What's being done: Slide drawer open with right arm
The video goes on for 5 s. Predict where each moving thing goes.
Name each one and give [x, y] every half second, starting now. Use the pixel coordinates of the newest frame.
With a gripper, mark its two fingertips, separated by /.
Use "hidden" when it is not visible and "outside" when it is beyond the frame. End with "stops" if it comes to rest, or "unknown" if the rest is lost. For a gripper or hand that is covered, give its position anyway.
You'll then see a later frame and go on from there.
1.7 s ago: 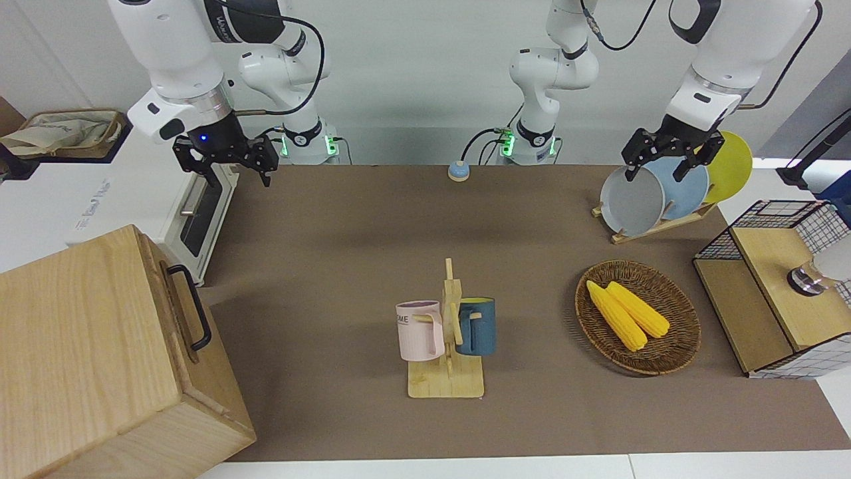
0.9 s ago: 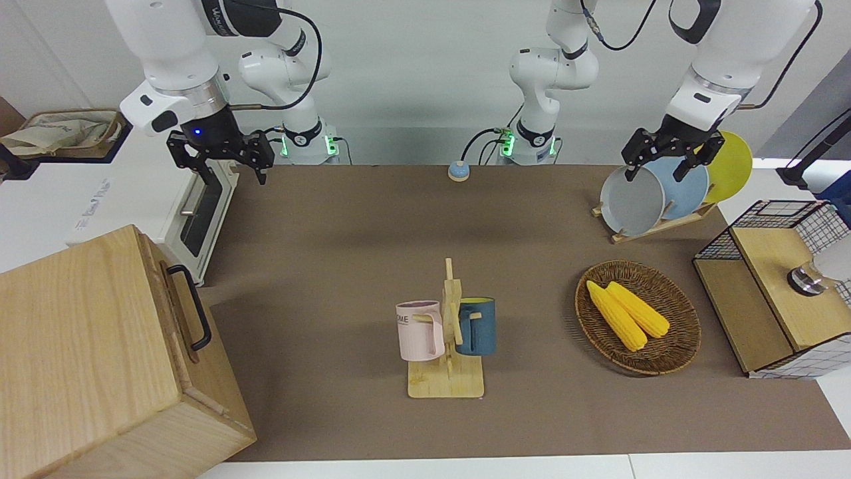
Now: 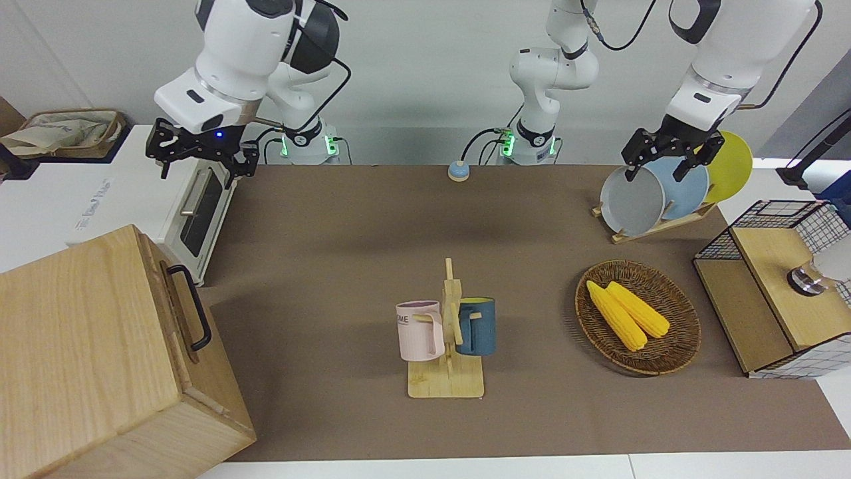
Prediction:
wooden drawer with black handle: [117, 354] [117, 354] [117, 354] [117, 354] [117, 354] [117, 354] [117, 354] [117, 354] [117, 354] [127, 350] [148, 341]
robot's right gripper: [166, 175]/[224, 184] [175, 191]/[227, 205] [182, 226]/[225, 246] [197, 260]/[228, 282] [191, 287]/[216, 309] [193, 299]/[213, 319] [193, 303]/[211, 321] [187, 309]/[197, 320] [187, 313]/[191, 317] [195, 309]/[199, 313] [226, 295]/[229, 300]

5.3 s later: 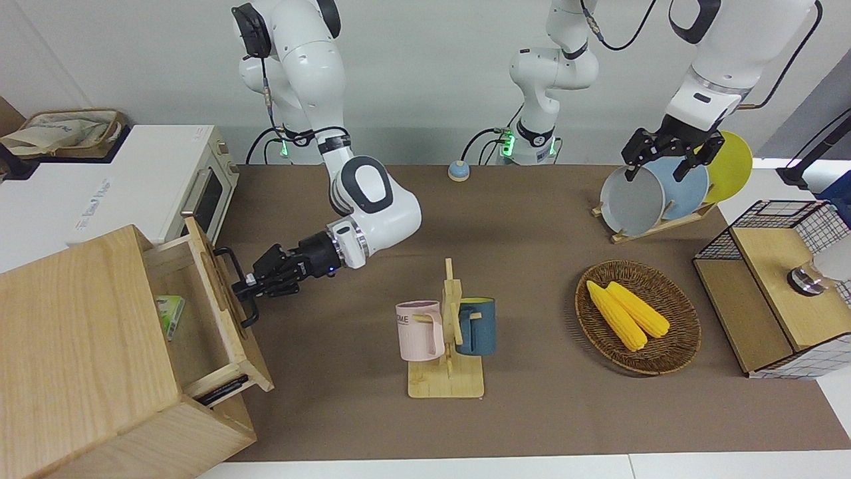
wooden drawer with black handle: [162, 334] [195, 319] [215, 310] [234, 301] [252, 292] stops
small green packet: [165, 315] [199, 300] [220, 291] [241, 281] [262, 271] stops
robot's right gripper: [248, 285]/[251, 290] [275, 273]/[277, 278] [304, 262]/[306, 267] [319, 255]/[320, 260] [338, 245]/[340, 250] [338, 244]/[340, 249] [338, 244]/[340, 250] [348, 229]/[354, 252] [349, 224]/[361, 249] [349, 197]/[371, 221] [321, 172]/[360, 191]

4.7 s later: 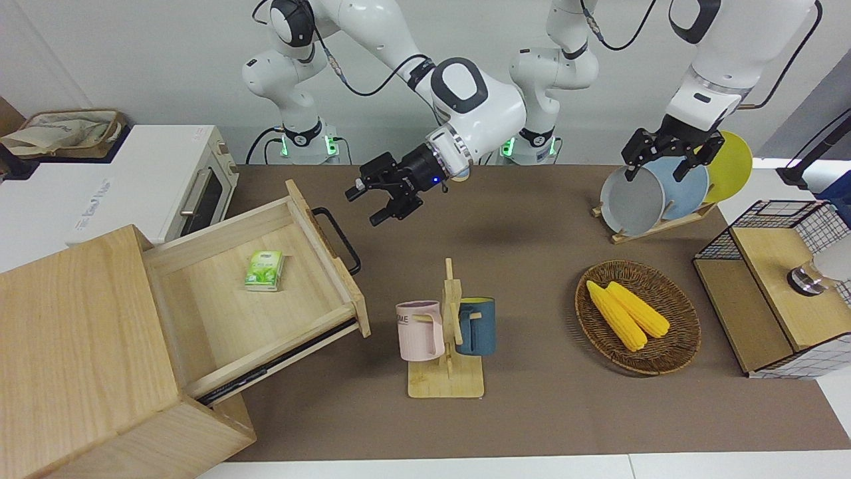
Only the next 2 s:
robot's right gripper: [346, 188]/[372, 211] [307, 166]/[350, 184] [266, 163]/[317, 171] [229, 179]/[280, 179] [205, 186]/[256, 185]

